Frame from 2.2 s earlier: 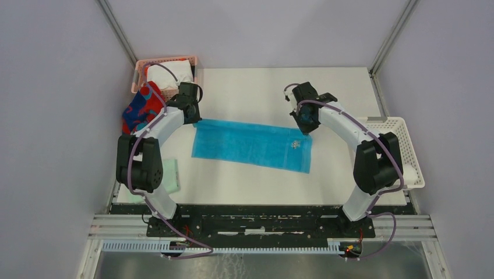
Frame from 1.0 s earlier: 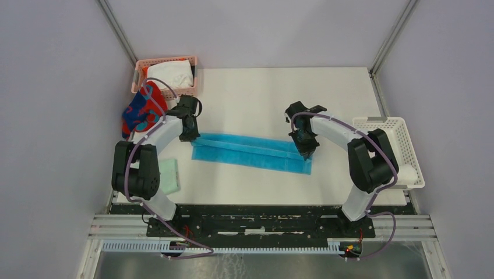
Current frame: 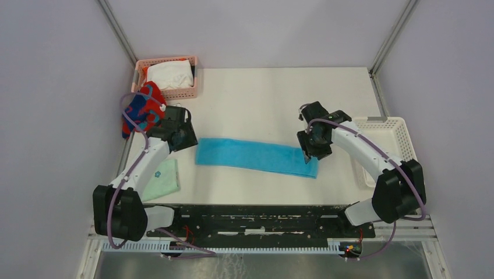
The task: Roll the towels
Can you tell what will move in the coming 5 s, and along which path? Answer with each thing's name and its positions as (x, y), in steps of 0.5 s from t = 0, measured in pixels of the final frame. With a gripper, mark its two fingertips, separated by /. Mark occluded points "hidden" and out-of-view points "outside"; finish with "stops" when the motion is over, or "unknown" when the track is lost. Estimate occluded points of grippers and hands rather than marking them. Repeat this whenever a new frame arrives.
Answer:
robot's left gripper: (185, 146)/(195, 142) (208, 142)/(216, 140) (203, 145)/(210, 143) (209, 142)/(219, 140) (267, 141)/(275, 143) (275, 163)/(280, 165) (271, 164)/(278, 167) (256, 138)/(266, 140) (217, 140)/(224, 138) (217, 142)/(226, 139) (197, 128)/(212, 126)
robot's right gripper: (306, 161)/(317, 159) (308, 159)/(317, 160) (305, 173)/(312, 176) (303, 153)/(309, 155) (302, 148)/(306, 149) (303, 155)/(305, 155) (307, 152)/(310, 153) (301, 147)/(304, 148) (302, 154)/(304, 155) (306, 144)/(310, 146) (312, 149)/(320, 151)

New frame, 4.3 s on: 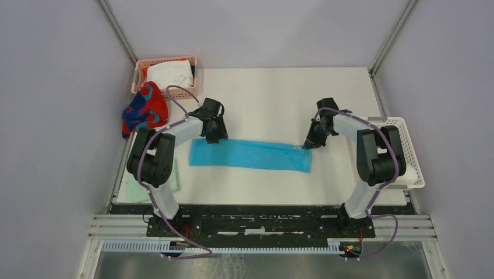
blue towel: (250, 155) (253, 155) (255, 156) (256, 156) (267, 154) (281, 151) (269, 154) (264, 157) stops
robot's left gripper: (218, 141)/(226, 138) (206, 130)/(219, 127) (189, 137)/(205, 135) (187, 137)/(203, 135) (192, 139)/(207, 137) (214, 159)/(226, 155) (229, 160)/(237, 157) (238, 161)/(240, 160) (238, 162)/(240, 161) (224, 163)/(231, 160) (240, 152)/(247, 150)
robot's right gripper: (305, 146)/(307, 147) (311, 143)/(319, 145) (309, 155)/(318, 157) (310, 160)/(311, 161) (335, 147)/(335, 147) (316, 130)/(316, 130) (267, 142)/(267, 142) (248, 152)/(248, 152) (245, 161)/(247, 160) (256, 157)/(263, 152) (276, 151)/(282, 151)

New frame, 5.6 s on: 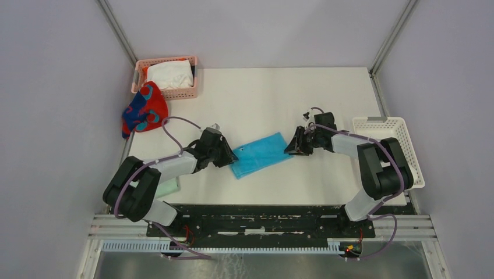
blue towel: (261, 156) (258, 153) (255, 151) (249, 151) (243, 152) stops
robot's left gripper: (233, 160)/(237, 158) (237, 148)/(241, 146) (233, 144)/(236, 141) (228, 129)/(238, 126) (229, 140)/(238, 139) (253, 165)/(263, 169) (255, 167)/(263, 173) (257, 172)/(257, 173) (257, 169)/(257, 169) (260, 169)/(260, 169) (260, 169)/(267, 172)
robot's right gripper: (285, 151)/(289, 153) (268, 134)/(272, 136) (273, 140)/(277, 141) (265, 161)/(269, 162) (264, 150)/(266, 150) (269, 154)/(272, 154) (279, 153)/(284, 153) (279, 154)/(285, 154) (271, 155)/(278, 157) (266, 155)/(272, 158) (272, 157)/(272, 157)

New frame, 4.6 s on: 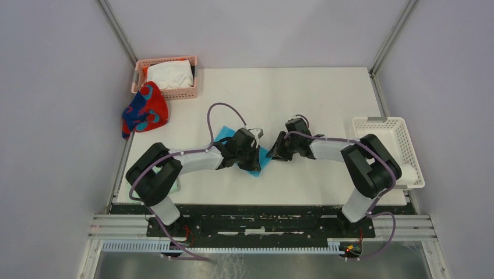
robot's left gripper: (260, 169)/(260, 169) (262, 168)/(270, 173) (267, 169)/(275, 174) (266, 172)/(266, 172) (260, 165)/(260, 165) (258, 164)/(258, 164) (258, 164)/(258, 164) (259, 164)/(259, 164) (256, 163)/(257, 163) (246, 168)/(254, 168) (269, 168)/(277, 174)
robot's right gripper: (267, 155)/(270, 157) (273, 157)/(273, 157) (274, 159)/(274, 159) (275, 160)/(275, 160) (273, 144)/(281, 148) (271, 153)/(277, 157) (264, 150)/(269, 154) (261, 148)/(266, 152) (266, 151)/(266, 151) (276, 154)/(277, 154) (279, 157)/(279, 157)

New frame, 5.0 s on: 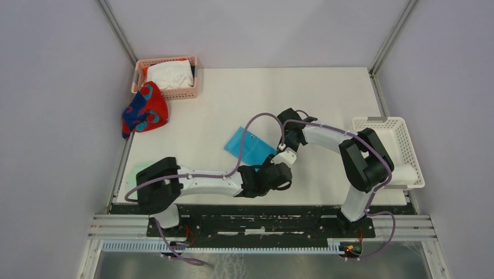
robot's left gripper: (269, 169)/(277, 174) (272, 170)/(277, 176) (268, 166)/(274, 172) (267, 166)/(268, 167) (266, 166)/(266, 167) (261, 165)/(262, 165) (261, 166)/(261, 165) (255, 167)/(261, 165) (266, 166)/(278, 172) (265, 168)/(272, 174) (267, 170)/(267, 170)
robot's right gripper: (279, 157)/(279, 158) (279, 158)/(279, 158) (279, 158)/(279, 158) (277, 157)/(277, 158) (277, 142)/(284, 146) (273, 149)/(282, 155) (264, 151)/(268, 155) (268, 154)/(269, 154) (275, 157)/(276, 158) stops

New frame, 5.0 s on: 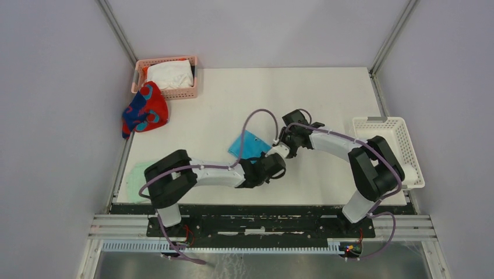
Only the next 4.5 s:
blue towel: (251, 151) (252, 152) (252, 152) (252, 153) (257, 157) (257, 157) (257, 157) (248, 154) (244, 155) (242, 156)
robot's left gripper: (266, 169)/(266, 169) (262, 163)/(262, 163) (262, 163)/(262, 163) (259, 165)/(260, 164) (263, 163)/(274, 166) (270, 167)/(279, 173) (270, 169)/(275, 172) (261, 165)/(261, 165) (253, 163)/(253, 163) (253, 165)/(253, 165)
robot's right gripper: (273, 153)/(278, 156) (271, 148)/(280, 154) (263, 145)/(270, 151) (267, 150)/(269, 151) (275, 154)/(277, 155) (276, 155)/(278, 156) (276, 155)/(278, 156) (269, 148)/(278, 153) (260, 140)/(270, 147) (250, 147)/(257, 151)

